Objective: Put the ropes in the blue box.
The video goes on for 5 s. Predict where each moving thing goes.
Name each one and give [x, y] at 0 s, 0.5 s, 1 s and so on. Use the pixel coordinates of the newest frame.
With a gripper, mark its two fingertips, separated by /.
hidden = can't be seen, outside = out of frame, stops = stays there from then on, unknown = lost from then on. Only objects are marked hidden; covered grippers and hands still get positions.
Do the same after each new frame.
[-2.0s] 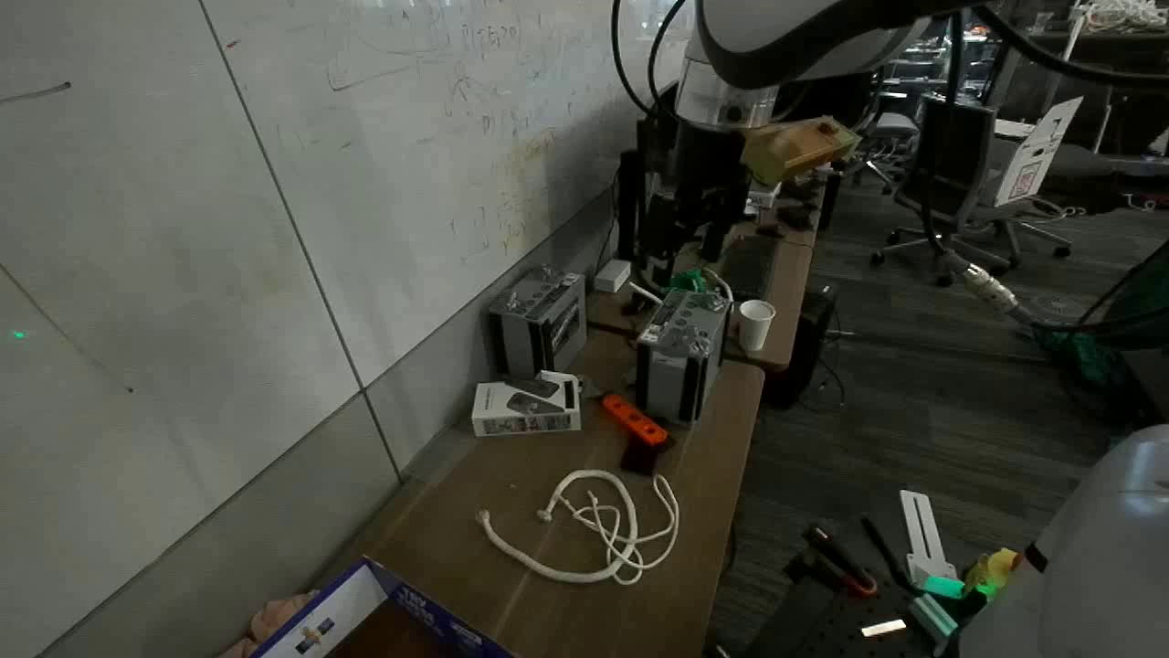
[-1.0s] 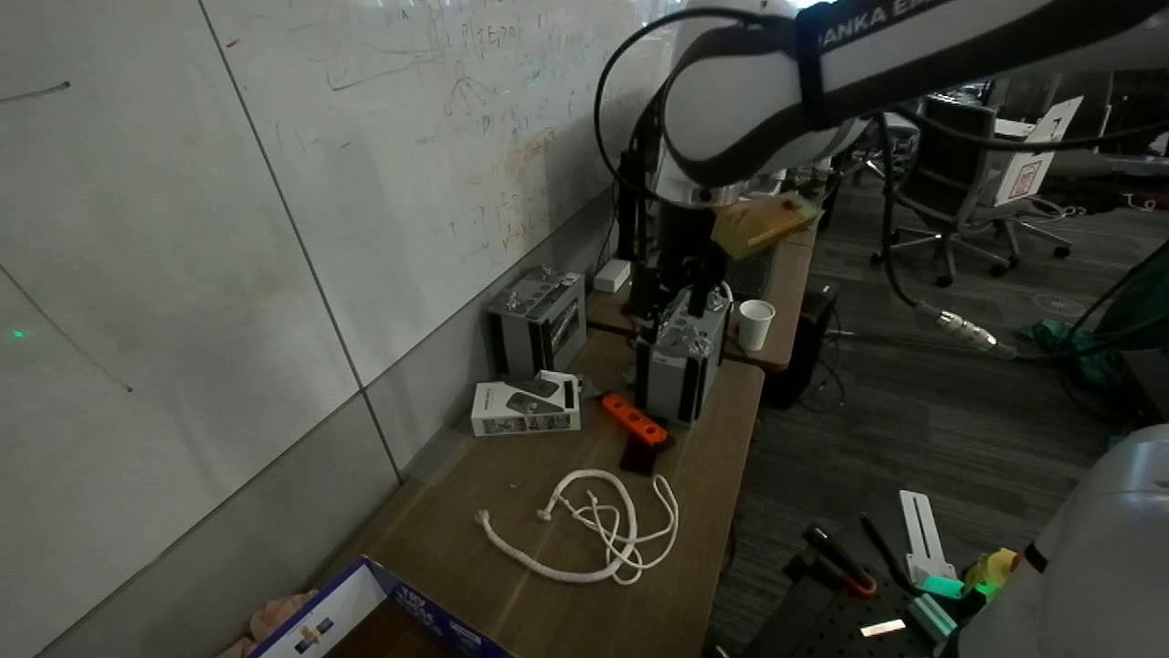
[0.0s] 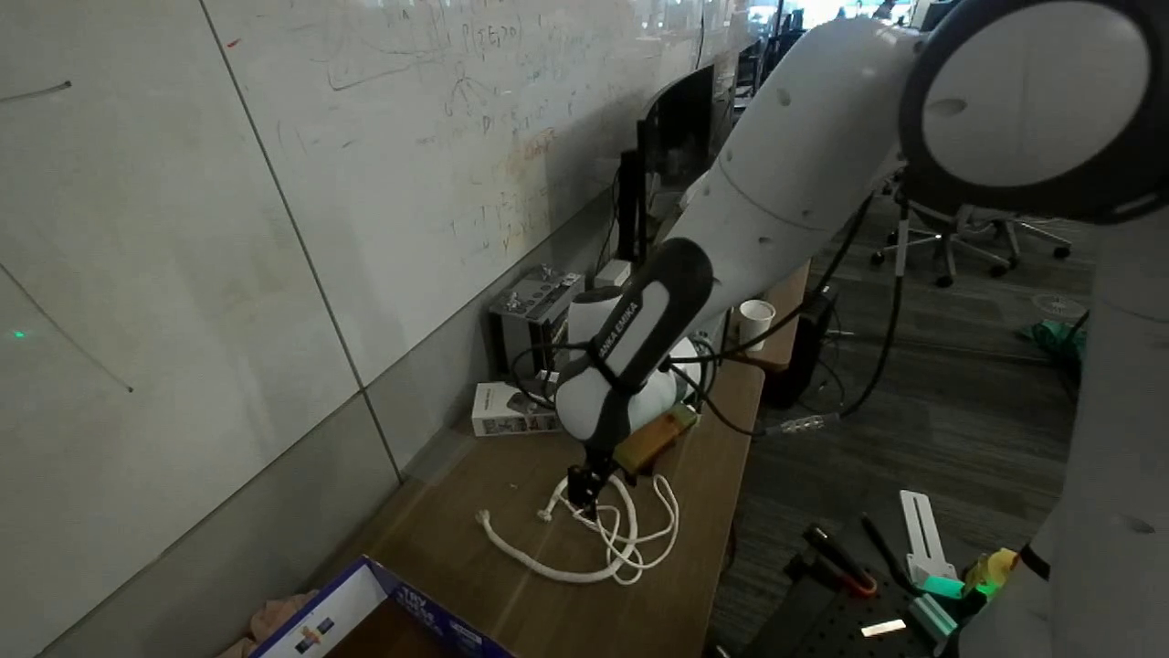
thin white rope: [626, 530] [626, 530] [626, 530] [626, 530] [626, 530] [628, 530] [631, 529] [613, 520] [536, 499] [459, 479] [398, 492]
gripper: [629, 483]/[594, 515] [628, 501]/[593, 533] [622, 513]/[586, 543] [623, 512]/[586, 538] [620, 507]/[584, 531] [616, 511]/[589, 529] [606, 516]/[600, 519] [582, 497]/[579, 499] [532, 453]/[529, 454] [457, 401]/[452, 402] [355, 409]/[348, 412]

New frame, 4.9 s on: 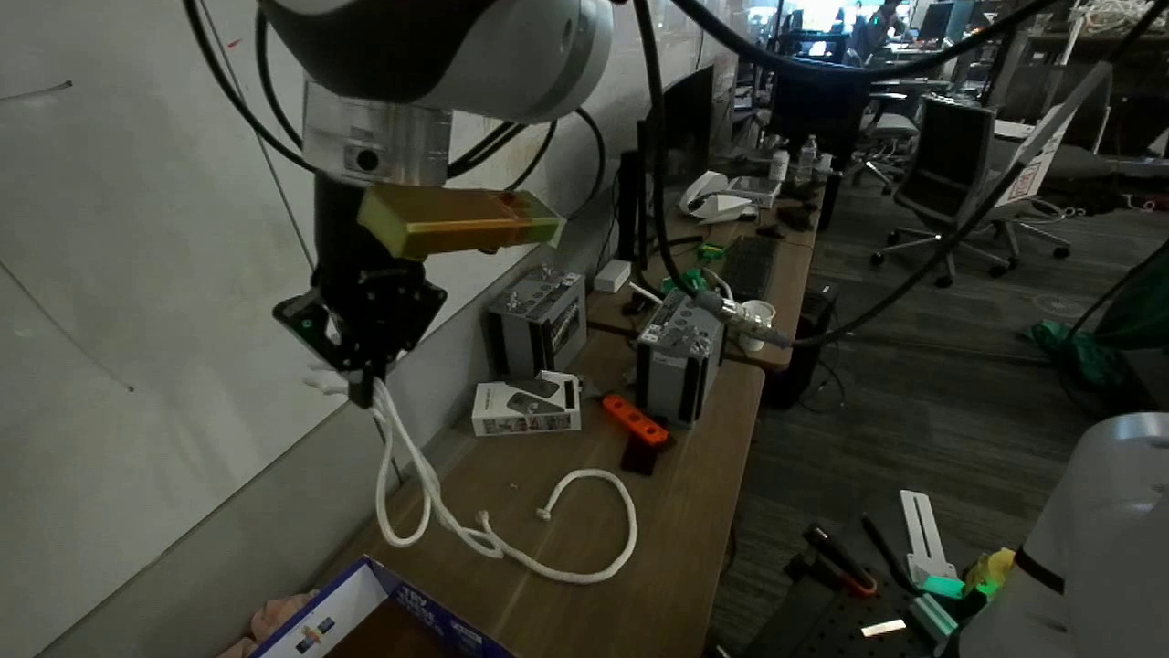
thin white rope: [406, 472] [384, 544] [386, 590] [352, 599] [318, 609] hidden hidden hidden hidden hidden hidden
gripper: [375, 397]/[368, 399] [344, 474]/[338, 478] [346, 525]/[340, 529] [279, 539]/[272, 544] [254, 543]/[246, 549] [305, 587]/[299, 593] [337, 592]/[326, 602] [379, 544]/[324, 591] [472, 446]/[412, 483] [565, 438]/[516, 464] [625, 467]/[580, 490]

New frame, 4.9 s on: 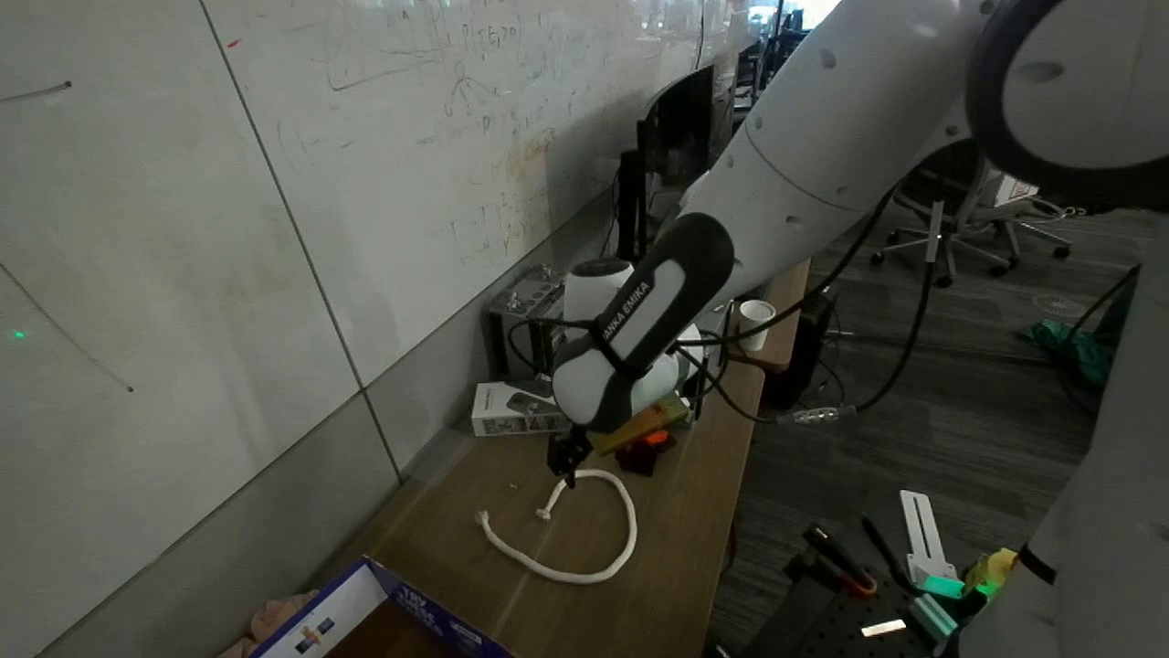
gripper: [618, 460]/[572, 484] [635, 483]/[591, 504] [639, 501]/[595, 517] [640, 505]/[597, 517] [642, 501]/[599, 511] stops

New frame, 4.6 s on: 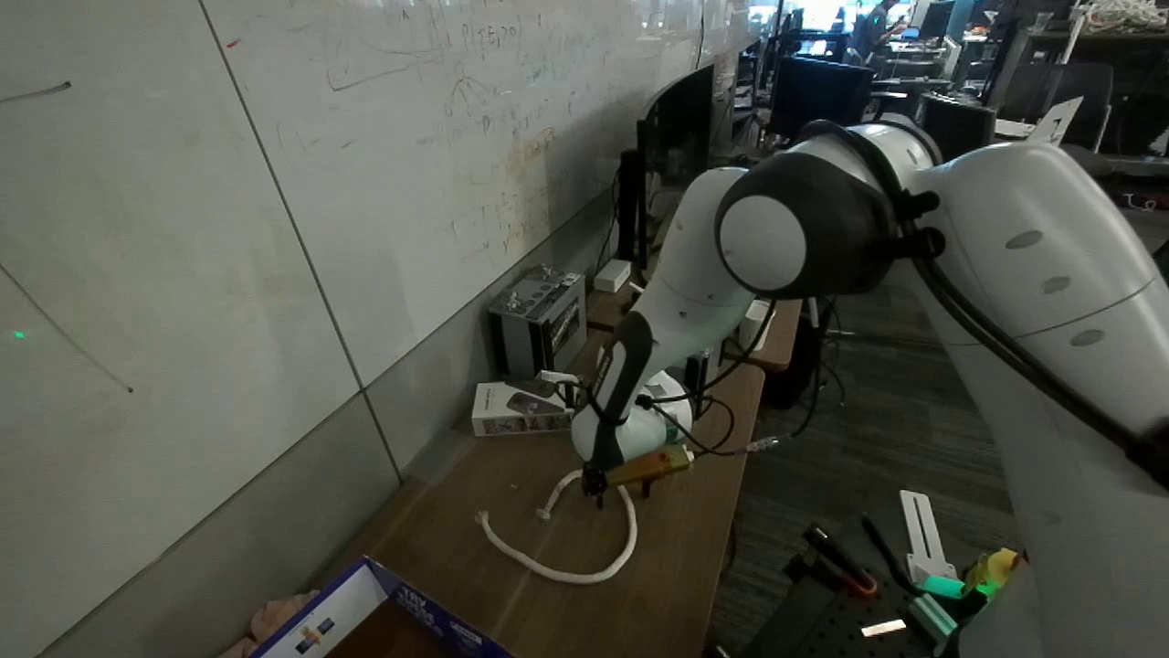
thick white rope: [564, 528] [561, 529] [558, 529] [554, 529] [535, 506] [518, 496] [465, 484] [392, 467] [320, 450] [317, 486] [314, 523]
gripper: [644, 493]/[602, 505] [644, 494]/[602, 507] [632, 497]/[608, 504] [622, 499]/[616, 501] [590, 453]/[583, 455] [546, 435]/[539, 438] [478, 436]/[467, 443] [374, 403]/[359, 413] [317, 339]/[297, 348] [276, 338]/[254, 348] [292, 418]/[273, 430]

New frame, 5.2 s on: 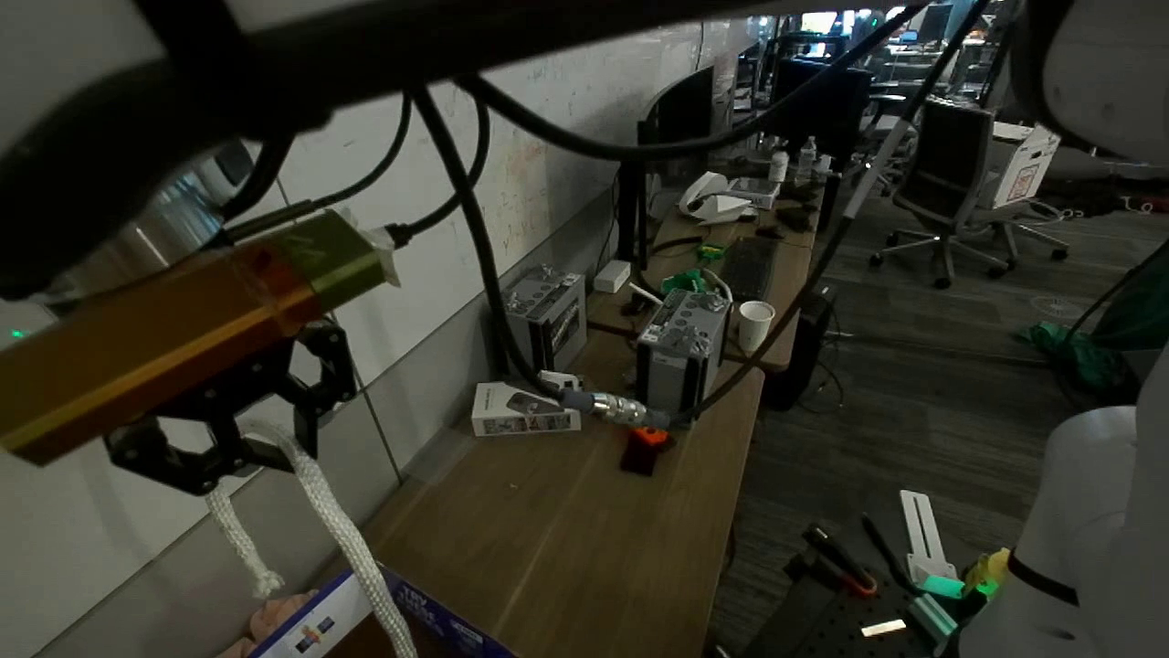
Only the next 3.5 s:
thick white rope: [312, 537] [344, 579] [375, 621] [400, 654] stops
gripper: [313, 450]/[296, 462] [368, 491]/[353, 504] [393, 488]/[357, 519] [419, 456]/[335, 526] [538, 371]/[475, 430] [671, 340]/[622, 386] [770, 340]/[720, 378] [790, 328]/[743, 360]

